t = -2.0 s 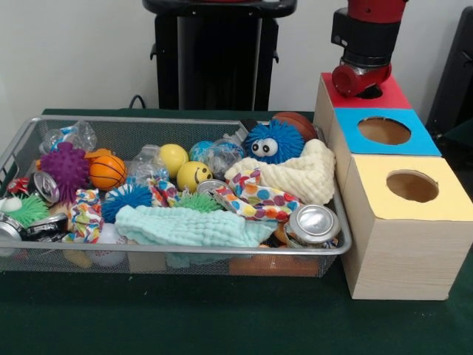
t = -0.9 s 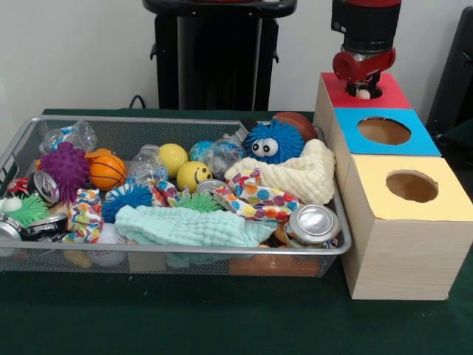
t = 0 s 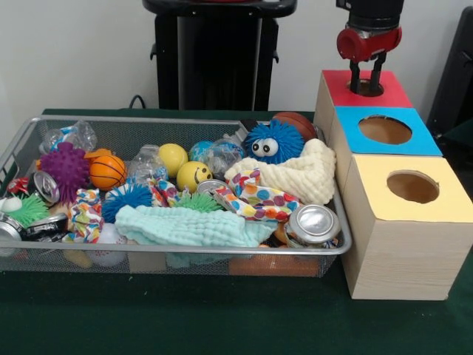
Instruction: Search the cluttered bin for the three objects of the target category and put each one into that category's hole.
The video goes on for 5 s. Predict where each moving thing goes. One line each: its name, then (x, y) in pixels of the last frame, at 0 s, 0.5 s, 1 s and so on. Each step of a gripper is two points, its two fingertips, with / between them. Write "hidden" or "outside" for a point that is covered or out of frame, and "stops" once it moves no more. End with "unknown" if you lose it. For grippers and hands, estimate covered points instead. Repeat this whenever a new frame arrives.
gripper: (369, 90)/(356, 96) (360, 90)/(360, 90) (355, 81)/(355, 81) (324, 64)/(324, 64) (247, 74)/(247, 74) (198, 97)/(198, 97) (176, 113)/(176, 113) (147, 130)/(147, 130) (117, 152)/(117, 152) (78, 179)/(78, 179) (37, 206)/(20, 213)

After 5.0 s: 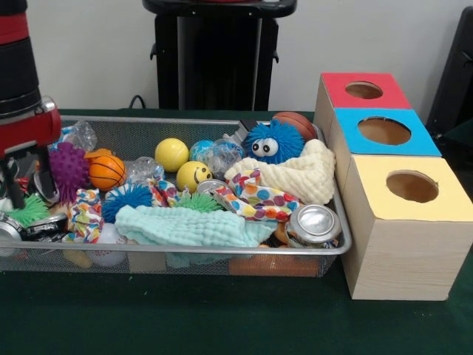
colorful polka-dot cloth: (85, 217) (85, 217) (85, 217) (85, 217) (85, 217) (87, 219) (89, 218) (89, 218) (89, 218) (98, 216) (103, 214)
gripper: (37, 204)/(28, 208) (39, 211)/(5, 224) (43, 212)/(10, 226) (45, 207)/(14, 221) (57, 203)/(28, 217) (79, 200)/(53, 215) (90, 202)/(65, 217) (90, 202)/(65, 217) (99, 199)/(74, 214) (117, 198)/(92, 215) (115, 210)/(115, 210)

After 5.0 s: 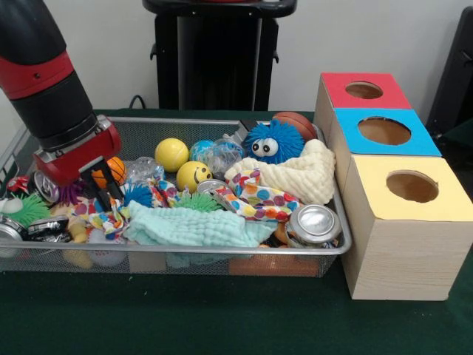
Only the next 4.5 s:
colorful polka-dot cloth: (103, 214) (106, 211) (124, 161) (151, 141) (172, 149) (186, 179) stops
gripper: (115, 210)/(115, 210) (116, 208)/(116, 208) (137, 156)/(137, 156) (164, 135)/(164, 135) (187, 139)/(187, 139) (195, 133)/(178, 148) (181, 132)/(164, 146) (153, 172)/(130, 187) (104, 221)/(76, 235) (55, 208)/(27, 222)

